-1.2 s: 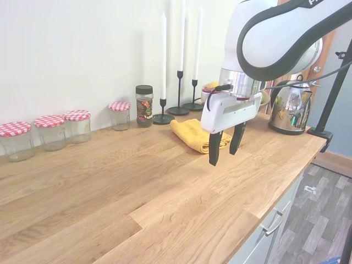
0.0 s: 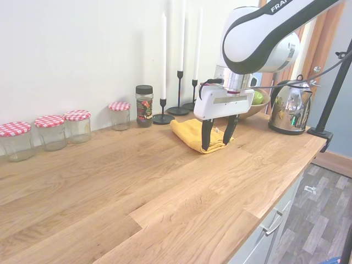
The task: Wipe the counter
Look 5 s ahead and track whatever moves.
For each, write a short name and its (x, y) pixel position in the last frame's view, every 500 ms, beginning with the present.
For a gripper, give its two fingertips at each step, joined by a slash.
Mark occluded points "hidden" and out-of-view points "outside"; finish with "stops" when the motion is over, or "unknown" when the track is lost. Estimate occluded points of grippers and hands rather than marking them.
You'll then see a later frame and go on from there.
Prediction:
folded yellow cloth: (200, 136) (200, 136) (200, 136) (200, 136) (200, 136) (200, 136) (200, 135) (199, 135) (198, 135) (174, 144) (151, 154)
robot gripper: (205, 150)/(225, 144) (205, 135)/(225, 131) (206, 125)/(225, 123) (206, 129)/(224, 127) (204, 139)/(222, 135) (203, 139)/(221, 134) (206, 139)/(219, 134) (207, 139)/(217, 135) (207, 139)/(215, 135) (185, 147)/(193, 143) (163, 157)/(171, 151)

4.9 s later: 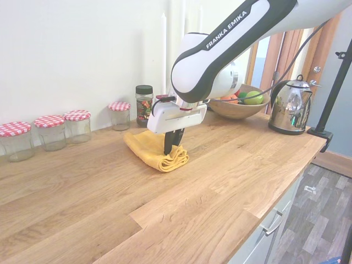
folded yellow cloth: (156, 151) (134, 166) (112, 181) (112, 178) (130, 163) (160, 146) (181, 138) (188, 136) (192, 136) (196, 136) (201, 137)
robot gripper: (167, 155)/(175, 149) (147, 168)/(155, 161) (127, 182)/(135, 173) (127, 180)/(134, 172) (143, 166)/(151, 160) (171, 149)/(179, 145) (191, 142)/(198, 138) (198, 141)/(205, 137) (202, 140)/(210, 135) (204, 139)/(216, 134) (207, 141)/(223, 136)

